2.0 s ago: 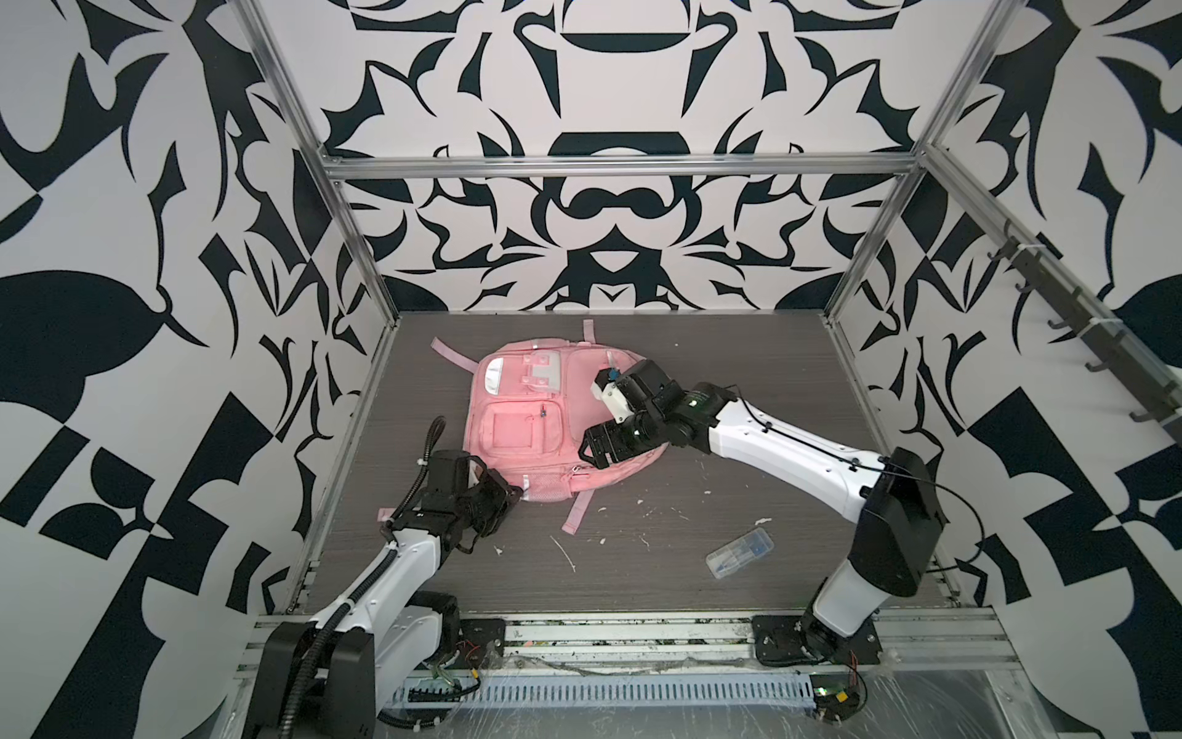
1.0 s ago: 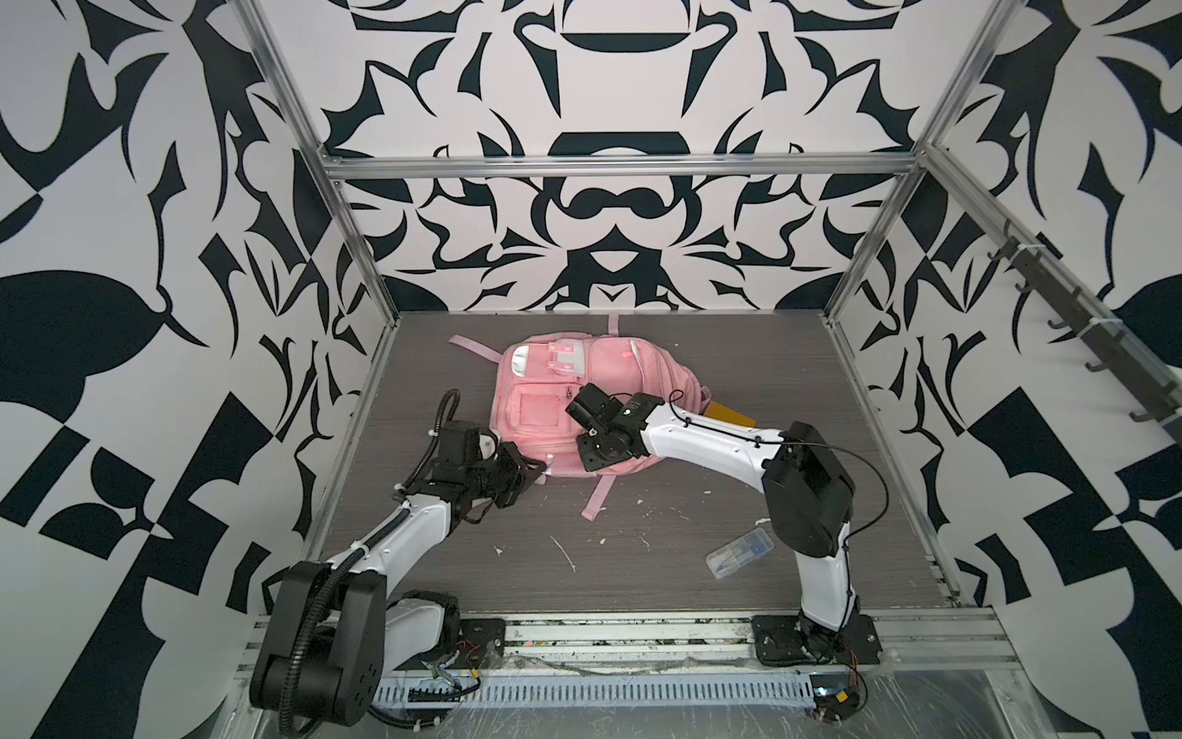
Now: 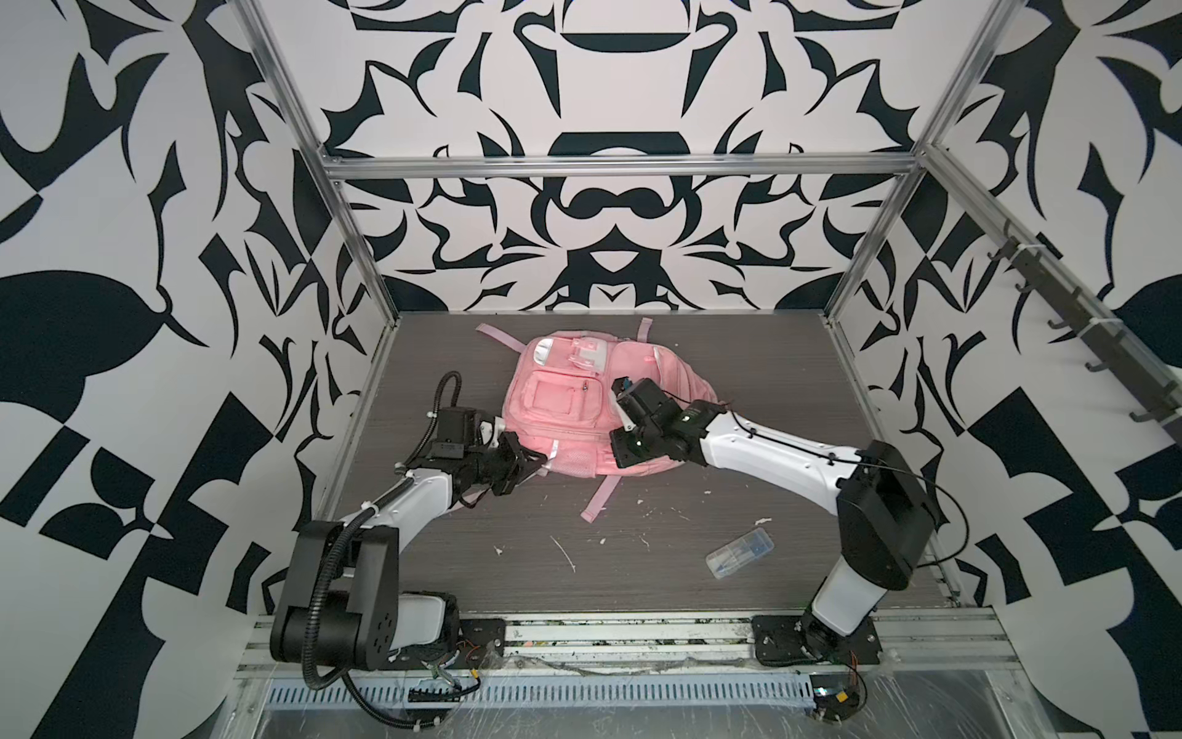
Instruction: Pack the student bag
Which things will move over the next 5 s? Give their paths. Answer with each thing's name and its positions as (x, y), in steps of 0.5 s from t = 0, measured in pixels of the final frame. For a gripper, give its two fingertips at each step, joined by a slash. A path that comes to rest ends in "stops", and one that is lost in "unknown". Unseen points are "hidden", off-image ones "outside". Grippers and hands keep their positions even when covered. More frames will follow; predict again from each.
pink backpack: (598, 405) (577, 403) (570, 403) (560, 406) (563, 406) (558, 414) (549, 408) (533, 411) (530, 425) (539, 423) (544, 414)
robot's left gripper: (544, 460)/(544, 459) (515, 456)/(516, 455) (484, 457)/(513, 428) (530, 462)/(546, 438) (544, 443)/(545, 442) (525, 442)/(526, 440) (499, 425)/(503, 420) (491, 465)/(515, 431) (498, 491)/(510, 459) (508, 471)/(509, 467) (506, 446)/(508, 443)
robot's right gripper: (620, 445)/(622, 445) (653, 448)/(655, 447) (630, 454)/(632, 453) (573, 471)/(574, 469) (569, 469)/(571, 468) (624, 450)/(626, 449) (601, 445)/(603, 444) (547, 460)/(548, 458) (517, 488)/(519, 486) (536, 483)/(537, 481) (609, 438)/(611, 437)

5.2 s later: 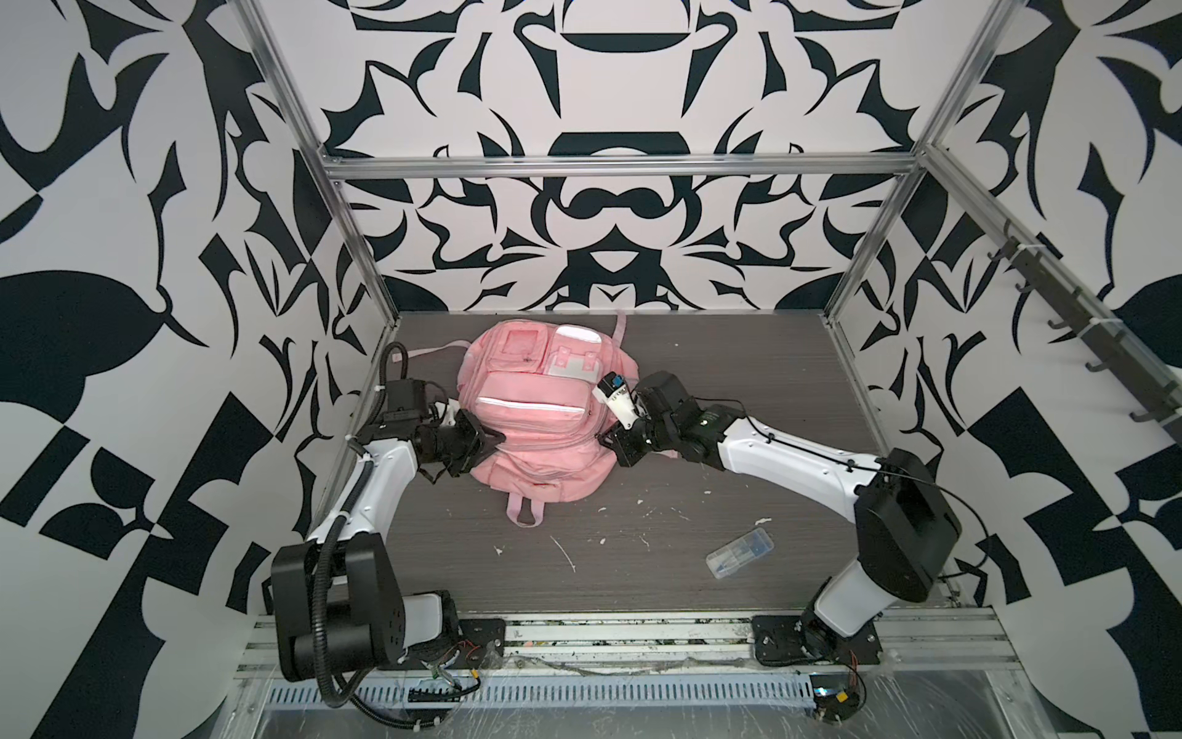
robot's left gripper: (499, 443)/(502, 437) (491, 472)/(518, 441) (511, 473)/(521, 454) (520, 464)/(522, 459) (522, 462)/(525, 457) (522, 462)/(524, 458) (521, 462)/(524, 458) (518, 464)/(520, 459) (518, 464)/(521, 460) (518, 474)/(537, 450) (498, 465)/(526, 443)
robot's right gripper: (603, 438)/(604, 437) (573, 448)/(574, 447) (544, 471)/(546, 470) (559, 469)/(560, 468) (591, 444)/(592, 443) (599, 437)/(601, 436) (603, 435)/(604, 434) (609, 425)/(622, 418) (613, 406)/(626, 396) (606, 404)/(631, 385) (605, 414)/(630, 394)

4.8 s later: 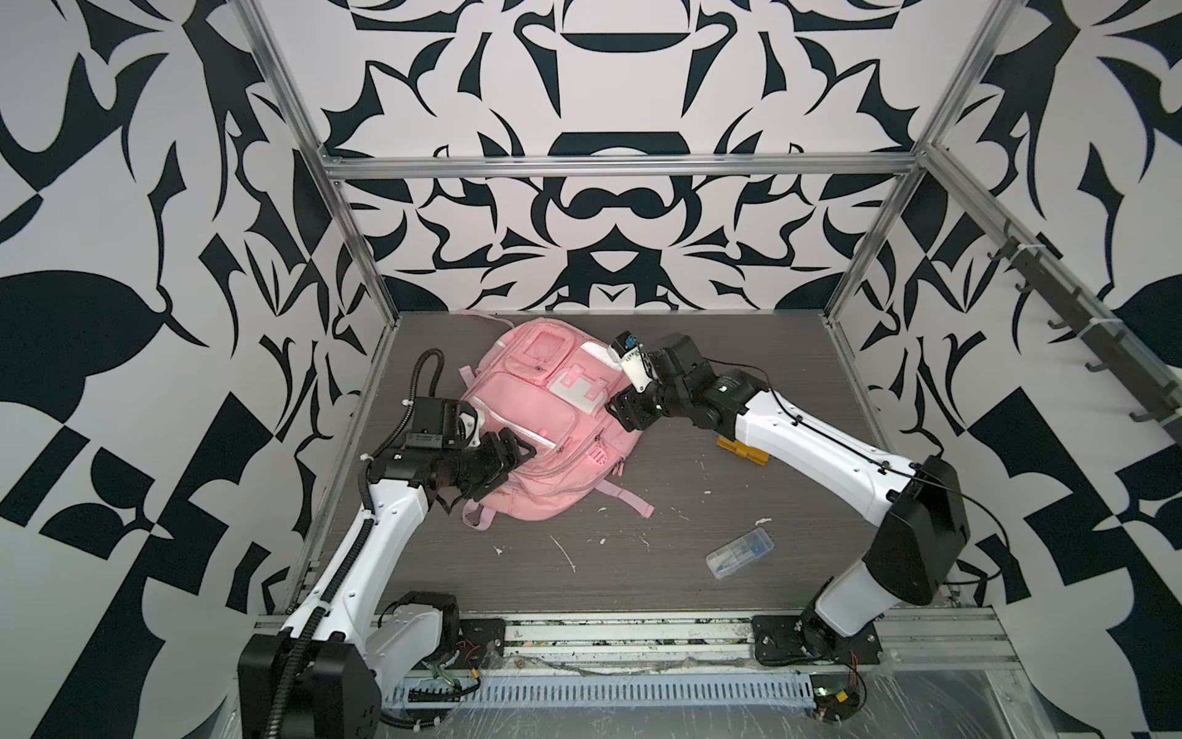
robot's left gripper: (508, 476)/(534, 452) (484, 439)/(512, 416) (465, 433)/(494, 407) (472, 437)/(496, 414) (482, 446)/(495, 429) (488, 449)/(497, 434) (493, 453)/(501, 440) (507, 489)/(522, 469) (475, 443)/(506, 422) (497, 433)/(511, 427) (510, 452)/(514, 449)
robot's right gripper: (607, 407)/(634, 388) (598, 435)/(618, 412) (578, 454)/(592, 431) (559, 459)/(568, 437) (554, 461)/(562, 443) (548, 473)/(554, 458) (557, 459)/(558, 458) (583, 432)/(584, 431) (601, 434)/(602, 432) (609, 433)/(610, 432) (626, 443)/(627, 441)

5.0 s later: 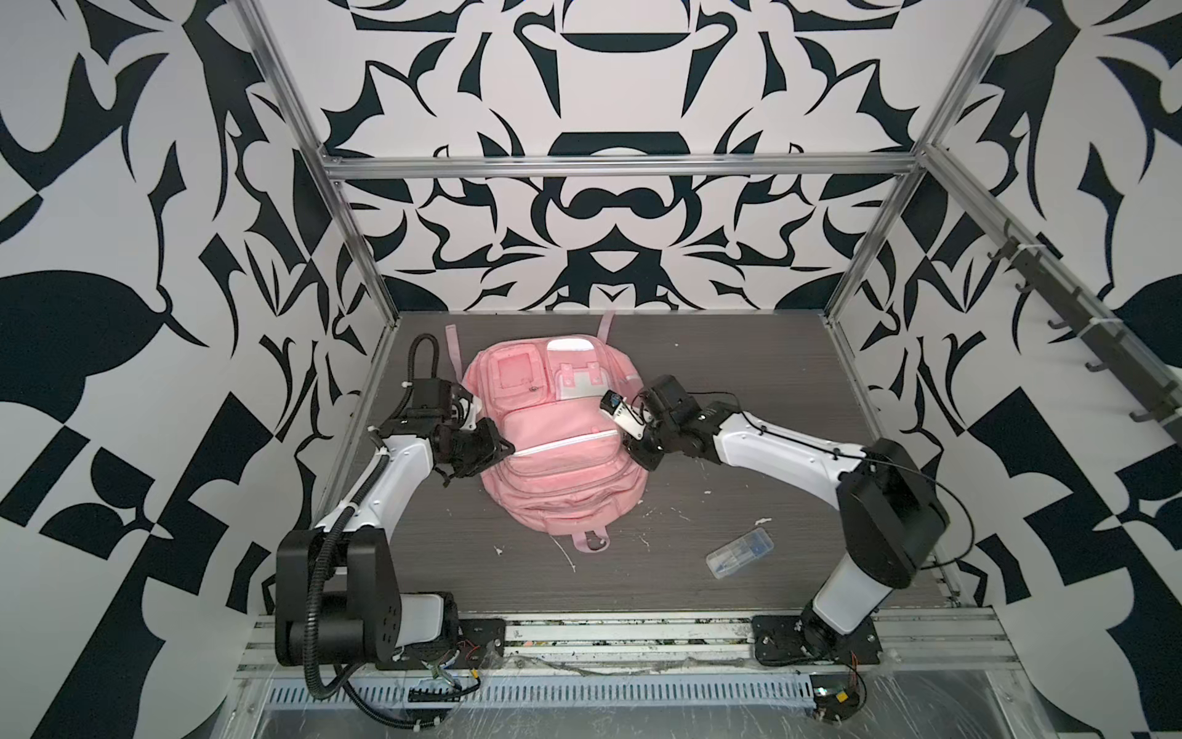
robot's left gripper: (510, 452)/(514, 449) (519, 452)/(522, 448) (519, 449)/(522, 445) (523, 458)/(526, 454) (529, 439)/(558, 431) (531, 403)/(560, 402) (543, 412)/(551, 413) (546, 421)/(567, 422) (560, 426)/(561, 426) stops
robot's right gripper: (626, 443)/(627, 441) (633, 488)/(633, 486) (618, 499)/(619, 497) (629, 447)/(630, 445) (630, 417)/(631, 416) (629, 417)/(631, 416) (631, 414)/(632, 413) (628, 406)/(629, 404) (634, 405)/(635, 404) (646, 433)/(647, 432) (625, 471)/(625, 469)

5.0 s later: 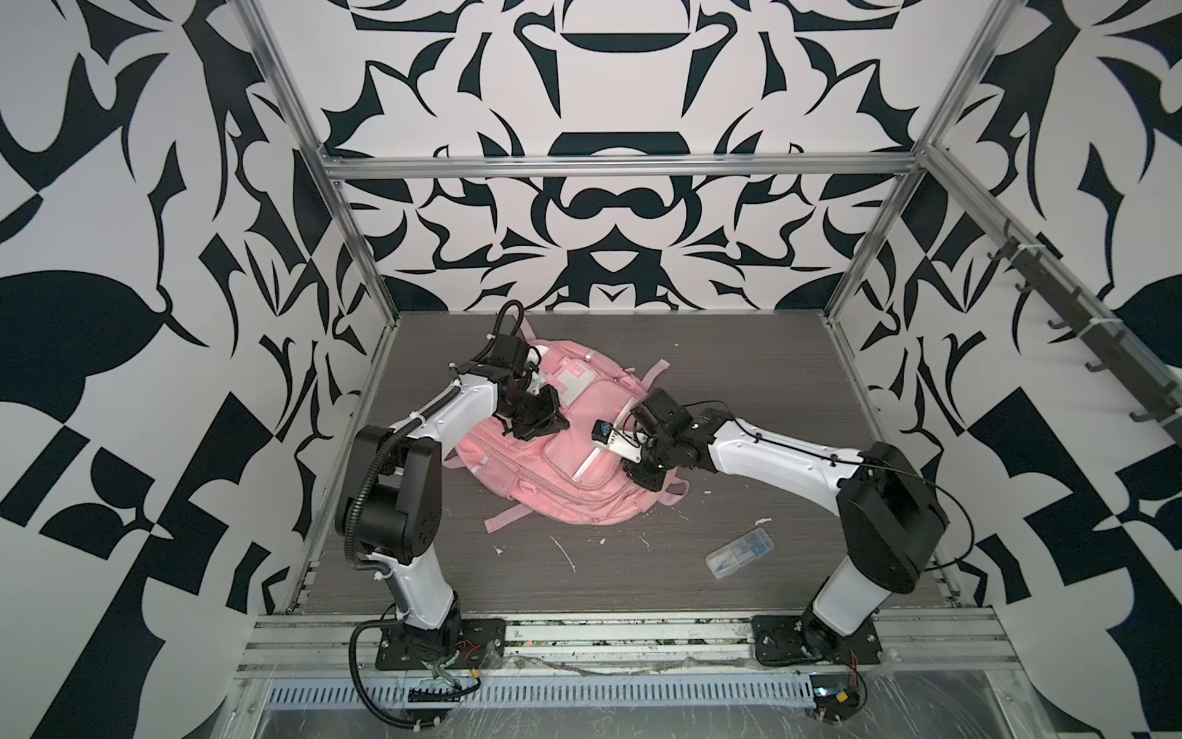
robot's left gripper: (566, 426)/(568, 425) (565, 425)/(566, 424) (568, 429)/(570, 428) (566, 438)/(578, 431) (571, 430)/(573, 429) (566, 424)/(567, 422) (563, 420)/(564, 419) (557, 416)/(560, 414) (549, 423)/(579, 411) (560, 418)/(600, 413) (596, 411)/(615, 405)
robot's right gripper: (625, 471)/(625, 469) (613, 484)/(613, 483) (637, 432)/(639, 431) (632, 422)/(634, 421) (633, 422)/(634, 421) (628, 461)/(629, 459) (599, 468)/(600, 466) (599, 460)/(621, 436) (712, 406)/(747, 400) (740, 427)/(775, 430) (739, 434)/(768, 437)

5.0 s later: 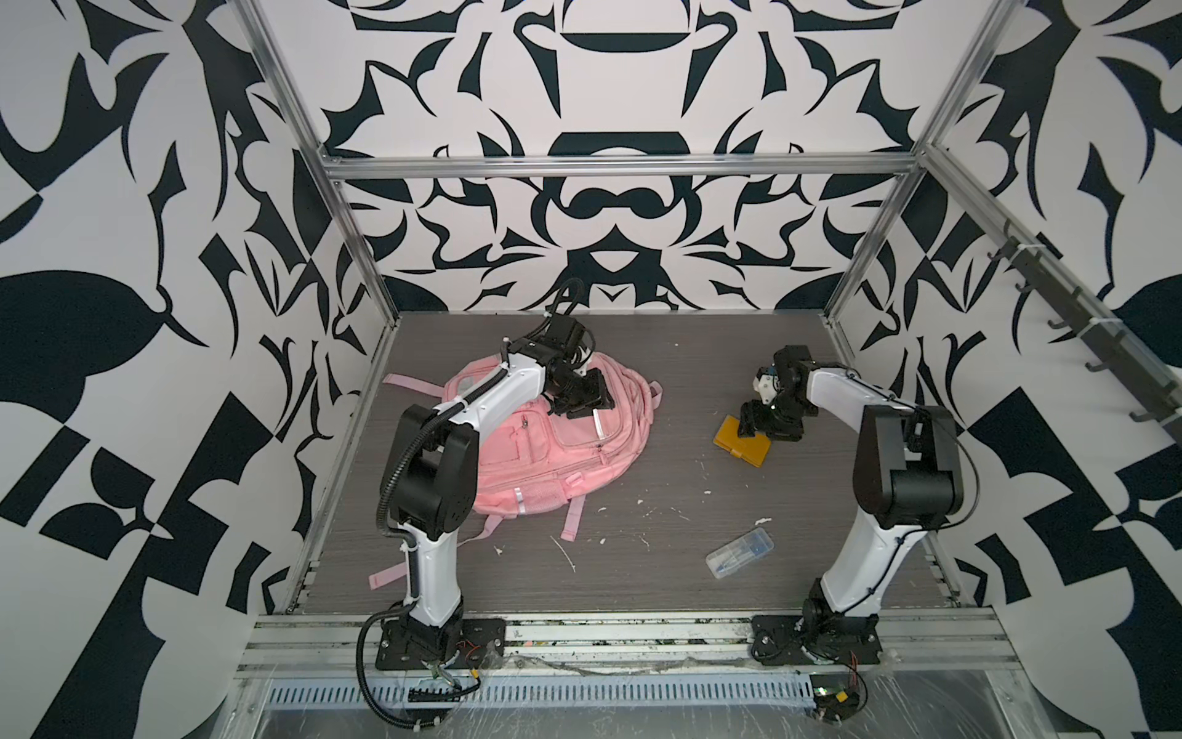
pink backpack: (547, 432) (547, 439) (539, 451) (537, 458) (538, 460) (538, 458) (539, 457) (535, 458) (530, 460) stops
yellow wallet: (742, 440) (730, 451) (730, 456) (731, 456) (729, 458) (729, 459) (728, 460) (672, 444) (614, 428) (656, 449) (699, 470)
robot's left gripper: (598, 411)/(615, 406) (603, 422)/(604, 421) (586, 460)/(587, 460) (574, 470)/(575, 470) (575, 473)/(576, 473) (573, 463)/(574, 463) (567, 443)/(567, 443) (571, 438)/(572, 438) (571, 431)/(571, 430) (570, 431)/(571, 431) (563, 447)/(583, 444)
robot's right gripper: (739, 435)/(768, 438) (721, 466)/(750, 472) (714, 455)/(751, 462) (720, 455)/(757, 456) (705, 446)/(746, 445) (709, 455)/(741, 451) (711, 452)/(732, 450) (655, 412)/(670, 413) (594, 406)/(608, 410) (599, 410)/(615, 414) (702, 452)/(723, 459)

